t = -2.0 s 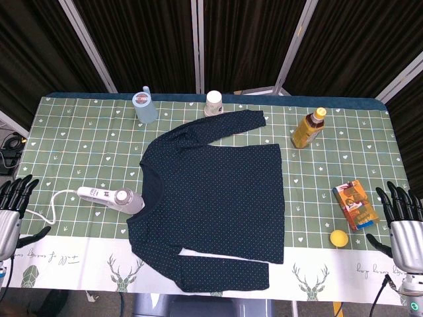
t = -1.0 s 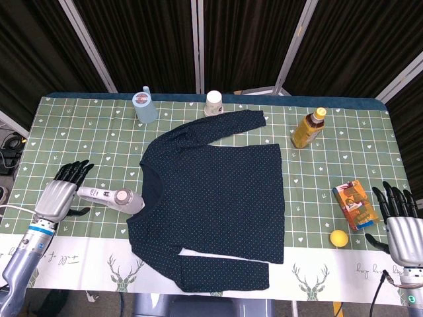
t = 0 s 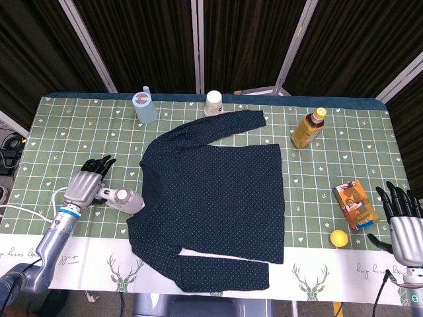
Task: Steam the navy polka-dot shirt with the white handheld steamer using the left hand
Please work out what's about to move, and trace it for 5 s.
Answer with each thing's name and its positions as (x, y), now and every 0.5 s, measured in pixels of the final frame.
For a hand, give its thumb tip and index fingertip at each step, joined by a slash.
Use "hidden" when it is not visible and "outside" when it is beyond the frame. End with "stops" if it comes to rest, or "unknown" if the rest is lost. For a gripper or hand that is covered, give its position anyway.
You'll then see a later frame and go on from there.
white handheld steamer: (114, 199) (115, 196) (115, 196) (125, 193) (147, 181) (167, 186) (174, 195) (179, 204) (184, 213) (185, 219) (177, 214)
left robot hand: (108, 199)/(116, 159) (109, 197)/(116, 177) (109, 198)/(113, 182) (118, 194)/(122, 179) (136, 184)/(142, 167) (157, 187)/(165, 172) (165, 196)/(173, 181) (169, 204)/(178, 190) (174, 212)/(184, 198) (175, 217)/(186, 205) (167, 213)/(179, 199)

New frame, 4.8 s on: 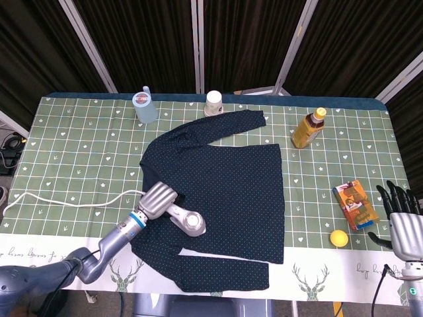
white handheld steamer: (181, 216) (171, 211) (173, 216) (185, 224) (178, 221) (162, 215) (164, 222) (171, 230) (157, 223) (149, 221) (156, 229)
left robot hand: (171, 215)/(183, 201) (161, 210)/(173, 196) (163, 215)/(175, 200) (174, 223)/(187, 209) (167, 219)/(179, 205) (152, 214)/(164, 199) (153, 221)/(166, 207) (160, 228)/(174, 214) (146, 221)/(159, 206) (138, 219)/(151, 204) (145, 226)/(158, 213)

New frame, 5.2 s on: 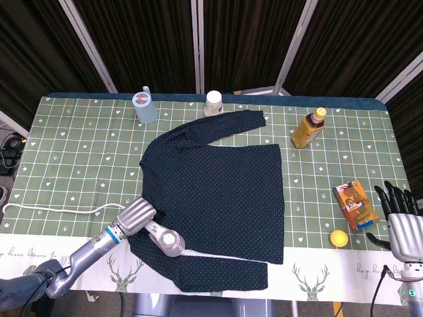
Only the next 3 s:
white handheld steamer: (162, 234) (167, 239) (144, 204) (112, 178) (111, 182) (114, 186) (114, 186)
left robot hand: (151, 232)/(164, 219) (156, 236)/(169, 223) (133, 205)/(142, 188) (102, 182)/(106, 166) (103, 187)/(108, 162) (106, 193)/(111, 154) (102, 197)/(106, 154)

